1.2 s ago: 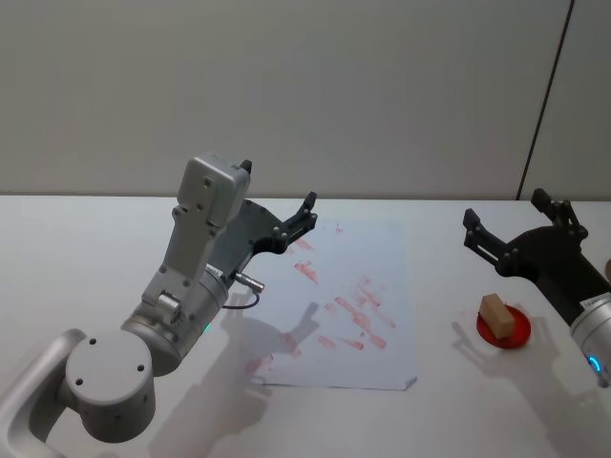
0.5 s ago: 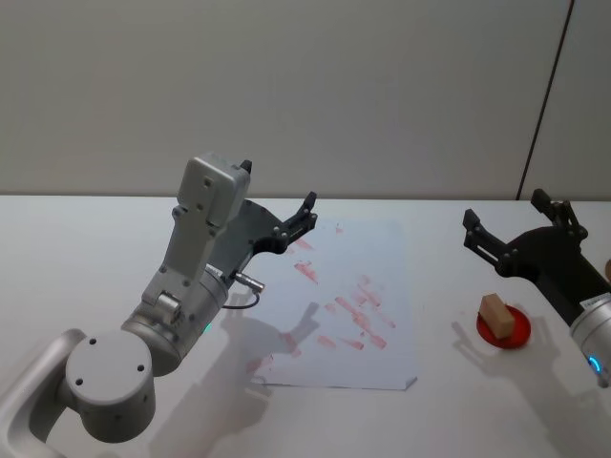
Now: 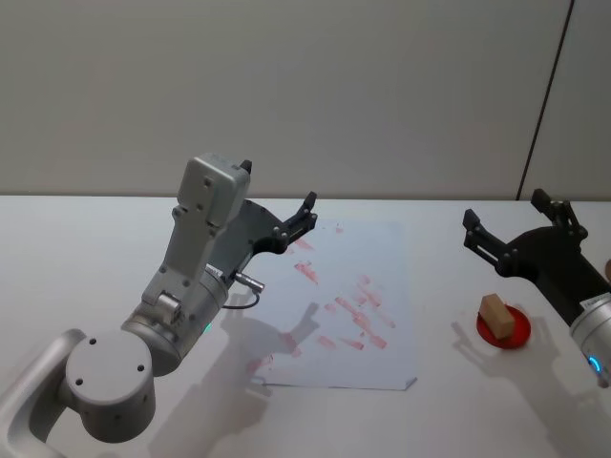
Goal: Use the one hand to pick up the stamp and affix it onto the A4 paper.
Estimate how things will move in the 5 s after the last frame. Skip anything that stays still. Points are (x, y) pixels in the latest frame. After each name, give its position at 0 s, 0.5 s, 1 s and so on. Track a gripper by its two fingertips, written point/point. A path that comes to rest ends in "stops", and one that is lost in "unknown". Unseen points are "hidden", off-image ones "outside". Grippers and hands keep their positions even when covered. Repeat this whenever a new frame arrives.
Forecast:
wooden block stamp: (496, 316) (496, 316) (496, 316) (496, 316) (496, 316) (496, 316) (497, 316) (499, 315) (497, 299) (464, 266) (413, 252)
robot's right gripper: (467, 220)/(530, 200) (489, 232)/(553, 212) (500, 274)/(565, 252) (488, 296)/(550, 274) (472, 310)/(530, 289) (468, 323)/(526, 303) (475, 324)/(516, 309) (489, 321)/(503, 316) (488, 310)/(501, 305) (455, 267)/(469, 262) (395, 257)/(407, 251)

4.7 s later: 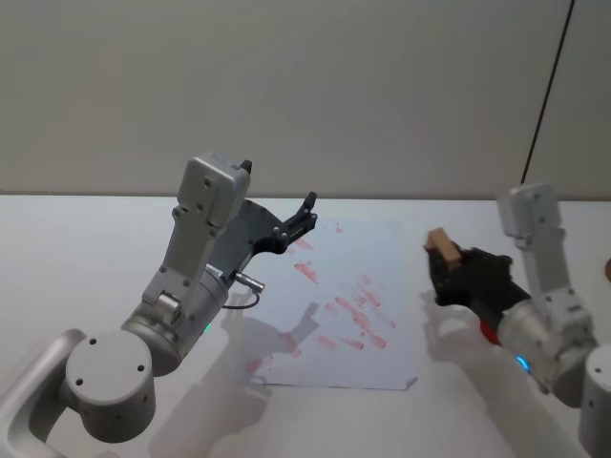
wooden block stamp: (443, 250) (393, 254) (372, 281) (369, 290) (371, 263) (382, 235) (429, 216) (473, 249) (517, 282) (514, 296) (511, 306)
robot's right gripper: (427, 256)/(440, 251) (383, 263)/(395, 256) (364, 289)/(375, 282) (362, 300)/(374, 294) (368, 294)/(380, 289) (364, 230)/(376, 227) (428, 224)/(442, 222) (485, 269)/(499, 267) (505, 290)/(519, 287) (500, 305)/(513, 302) (499, 312)/(515, 309)

